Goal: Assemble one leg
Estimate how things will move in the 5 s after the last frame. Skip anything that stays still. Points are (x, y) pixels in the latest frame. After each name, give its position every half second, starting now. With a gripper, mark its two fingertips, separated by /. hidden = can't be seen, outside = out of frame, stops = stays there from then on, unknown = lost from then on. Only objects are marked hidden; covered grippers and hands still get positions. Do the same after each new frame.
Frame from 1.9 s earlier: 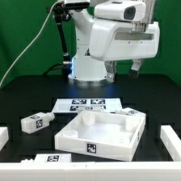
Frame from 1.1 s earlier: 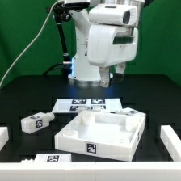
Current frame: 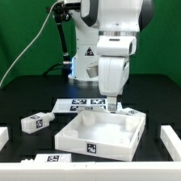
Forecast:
white square tabletop: (101, 135) (101, 135) (100, 135) (100, 135) (99, 135) (99, 135) (103, 137) (118, 140) (130, 146) (131, 148) (131, 148)
gripper: (113, 109)/(117, 102) (110, 119)/(115, 110) (109, 124)/(114, 115) (110, 122)/(115, 114) (109, 123)/(114, 113) (109, 127)/(113, 118) (110, 123)/(111, 122) (113, 123)/(113, 122) (122, 129)/(122, 128) (123, 132)/(123, 131) (124, 131)/(124, 122)

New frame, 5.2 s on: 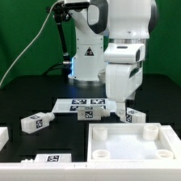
white table leg with tags: (132, 116) (132, 116) (132, 116) (132, 116) (132, 116) (132, 116) (132, 116) hidden hidden hidden (130, 103)
gripper: (124, 118)/(127, 110) (122, 116)/(131, 109) (123, 115)/(141, 109) (133, 114)/(152, 108) (134, 112)/(152, 105) (133, 108)/(153, 103) (126, 112)/(147, 107) (128, 120)/(148, 114) (126, 121)/(146, 115) (132, 119)/(141, 117) (132, 96)/(141, 94)

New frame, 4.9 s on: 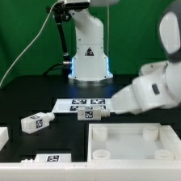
white table leg with tags: (130, 105) (131, 96) (132, 87) (135, 87) (142, 95) (130, 101) (131, 104) (129, 108) (145, 108) (160, 115) (172, 123)
gripper: (132, 104)/(141, 102) (133, 85)/(142, 82) (130, 81)/(141, 79) (129, 81)/(140, 80) (136, 85)/(148, 83) (124, 88)/(137, 88) (123, 91)/(136, 90) (117, 99)/(130, 96) (137, 99)/(151, 95) (154, 107)/(168, 102) (164, 114)/(178, 110)

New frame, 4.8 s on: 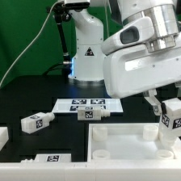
white square tabletop: (131, 148) (131, 148) (131, 148) (131, 148) (130, 148) (128, 148) stops
white table leg with tags: (173, 122) (171, 124) (169, 129) (166, 133) (164, 135) (163, 135) (161, 136) stops
gripper: (165, 112)/(178, 108) (164, 114)/(178, 110) (163, 118)/(177, 113) (158, 123)/(172, 119) (154, 125)/(168, 122) (146, 127)/(173, 121) (150, 110)/outside (152, 111)/outside (137, 114)/(172, 106) (142, 113)/(179, 109) (146, 120)/outside

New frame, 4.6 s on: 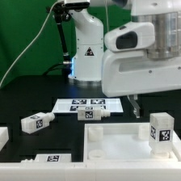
white square tabletop: (127, 148) (127, 148) (127, 148) (127, 148) (132, 148) stops
white table leg with tags: (161, 136) (161, 136) (161, 136) (161, 136) (163, 136) (166, 136) stops
gripper: (145, 116)/outside (145, 120)/outside (153, 120)/(169, 117) (153, 119)/(169, 117) (156, 119)/(171, 119) (163, 117)/(175, 120) (154, 116)/outside (149, 120)/outside (156, 123)/outside (154, 127)/outside (162, 125)/(175, 121)

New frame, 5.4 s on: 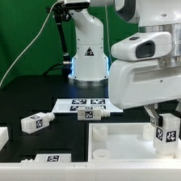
white table leg with tags: (166, 137) (165, 137) (165, 137) (165, 137) (165, 137) (165, 138) (165, 138) (165, 138) (166, 138) (163, 139) (162, 139)
gripper: (161, 124)/(175, 121) (158, 124)/(175, 124) (159, 123)/(173, 126) (151, 122)/outside (149, 124)/outside (151, 128)/outside (156, 128)/(178, 121) (162, 126)/(173, 123) (160, 127)/(175, 125) (155, 127)/(171, 128) (154, 127)/(172, 128)

